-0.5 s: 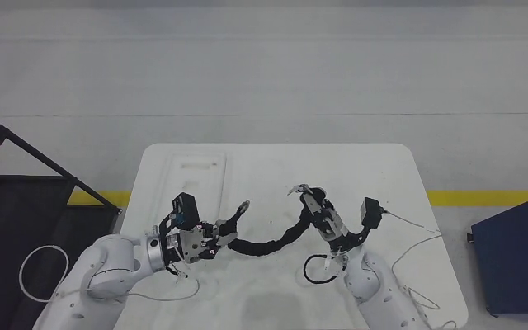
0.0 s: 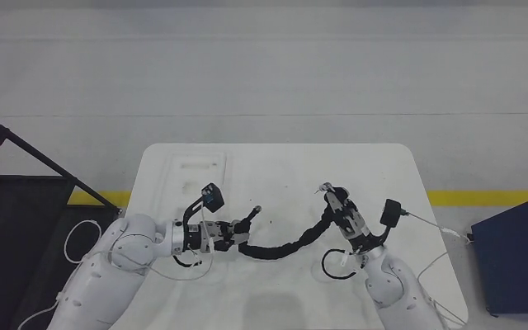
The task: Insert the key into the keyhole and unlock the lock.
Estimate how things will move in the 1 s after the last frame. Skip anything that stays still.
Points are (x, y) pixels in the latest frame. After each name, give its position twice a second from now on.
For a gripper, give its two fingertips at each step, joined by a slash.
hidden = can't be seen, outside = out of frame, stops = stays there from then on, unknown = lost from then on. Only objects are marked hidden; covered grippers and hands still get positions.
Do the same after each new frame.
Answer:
small silver keys: (323, 188) (315, 192) (310, 196)
robot's left gripper: (250, 234)/(250, 234) (256, 225)/(256, 226) (255, 227)/(255, 227)
robot's right gripper: (328, 189)/(328, 188) (319, 191)/(320, 191) (312, 196)/(313, 195)

